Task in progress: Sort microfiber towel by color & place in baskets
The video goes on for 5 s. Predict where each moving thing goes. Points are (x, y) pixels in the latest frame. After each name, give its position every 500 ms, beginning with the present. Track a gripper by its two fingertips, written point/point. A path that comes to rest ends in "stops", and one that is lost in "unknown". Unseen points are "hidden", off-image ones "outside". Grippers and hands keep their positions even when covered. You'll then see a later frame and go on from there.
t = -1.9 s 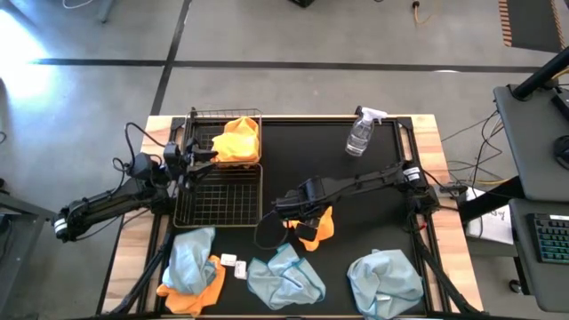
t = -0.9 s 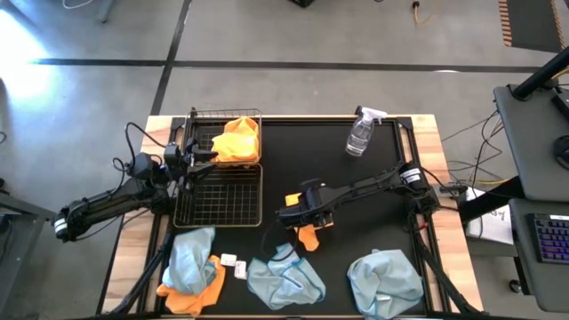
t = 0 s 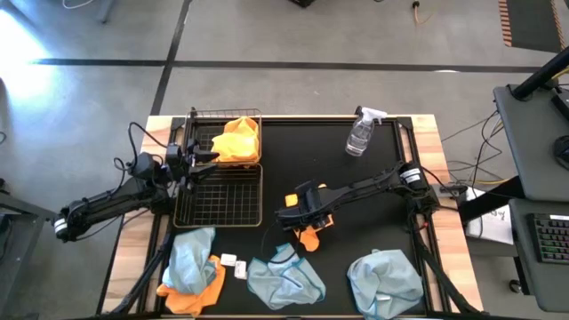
orange microfiber towel: (309, 216) (309, 216) (309, 216) (307, 217) (290, 208) (274, 197) (269, 185) (265, 159) (256, 132) (241, 126) (220, 125)
left gripper: (220, 154)/(218, 165) (220, 154)/(218, 165) (220, 154)/(218, 165) (220, 154)/(218, 165) (220, 154)/(218, 165) (220, 154)/(218, 165) (220, 154)/(218, 165) (220, 154)/(218, 165) (222, 155)/(220, 167) (225, 159)/(224, 172) (227, 161)/(226, 175)
right gripper: (303, 224)/(298, 203) (302, 222)/(299, 209) (301, 219)/(300, 214) (297, 214)/(296, 209) (285, 202)/(285, 198) (274, 186)/(274, 182) (267, 171)/(268, 166) (261, 144)/(262, 139) (255, 115)/(256, 111) (236, 107)/(237, 103) (216, 104)/(217, 99)

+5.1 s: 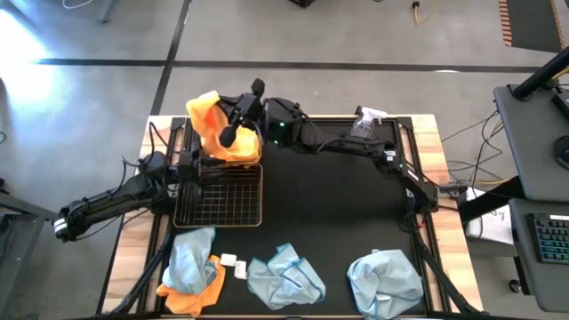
orange microfiber towel: (216, 124) (220, 119) (224, 121) (229, 129) (234, 137) (237, 141) (238, 143) (239, 144) (238, 147) stops
right gripper: (212, 103)/(212, 99) (216, 99)/(217, 95) (221, 102)/(222, 98) (225, 114)/(226, 109) (229, 125)/(230, 121) (231, 132)/(233, 124) (235, 136)/(238, 124) (244, 142)/(247, 127) (238, 145)/(241, 130) (231, 149)/(234, 133) (250, 158)/(251, 141)

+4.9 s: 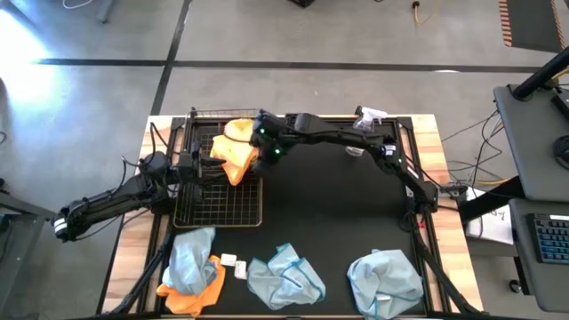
right gripper: (249, 152)/(251, 135) (253, 181)/(254, 164) (268, 233)/(265, 215) (283, 238)/(279, 221) (304, 239)/(298, 224) (328, 238)/(321, 225) (352, 237)/(343, 225) (374, 257)/(362, 247) (389, 268)/(374, 259) (392, 272)/(375, 263) (390, 275)/(371, 265)

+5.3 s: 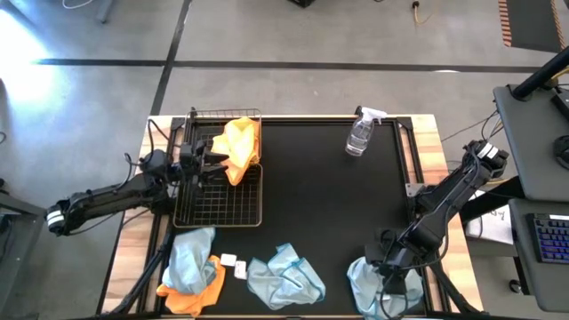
light blue microfiber towel: (385, 281) (385, 281) (385, 281) (384, 282) (381, 282) (361, 285) (337, 259) (313, 225) (290, 188) (263, 181) (239, 181)
right gripper: (389, 277)/(369, 267) (385, 282)/(366, 269) (383, 284)/(365, 271) (378, 281)/(370, 274) (372, 280)/(368, 276) (355, 279)/(352, 276) (337, 251)/(336, 247) (318, 215)/(319, 211) (300, 176)/(302, 172) (268, 160)/(269, 156) (240, 162)/(242, 157)

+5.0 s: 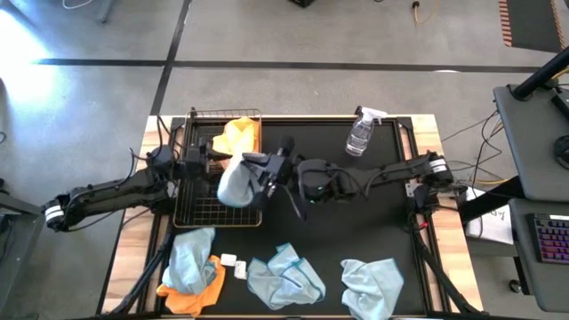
light blue microfiber towel: (239, 181) (234, 185) (229, 189) (228, 192) (230, 194) (231, 196) (231, 196) (231, 197) (231, 200) stops
left gripper: (233, 156)/(231, 171) (231, 150)/(232, 163) (229, 143)/(233, 155) (229, 141)/(233, 152) (229, 141)/(234, 152) (229, 142)/(234, 152) (229, 142)/(234, 153) (231, 146)/(235, 158) (231, 148)/(233, 163) (232, 144)/(233, 160) (237, 139)/(239, 152)
right gripper: (240, 162)/(242, 157) (235, 171)/(236, 167) (230, 181)/(231, 176) (230, 189)/(231, 180) (233, 195)/(233, 180) (242, 200)/(242, 183) (255, 204)/(254, 186) (268, 216)/(266, 198) (281, 239)/(276, 223) (291, 256)/(284, 240) (296, 262)/(288, 246)

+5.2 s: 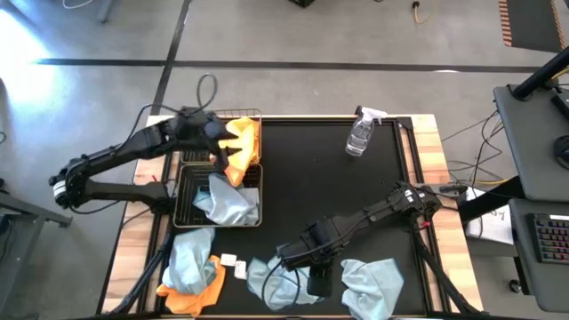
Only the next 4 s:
left gripper: (239, 137)/(242, 149) (244, 158)/(242, 170) (244, 202)/(236, 211) (245, 219)/(235, 226) (246, 236)/(235, 242) (244, 243)/(233, 248) (242, 243)/(231, 248) (240, 243)/(229, 248) (236, 243)/(225, 249)
right gripper: (298, 264)/(290, 249) (303, 262)/(294, 247) (315, 264)/(305, 250) (335, 267)/(324, 253) (355, 270)/(343, 256) (367, 277)/(353, 262) (371, 281)/(355, 267) (369, 282)/(355, 269) (366, 281)/(358, 273)

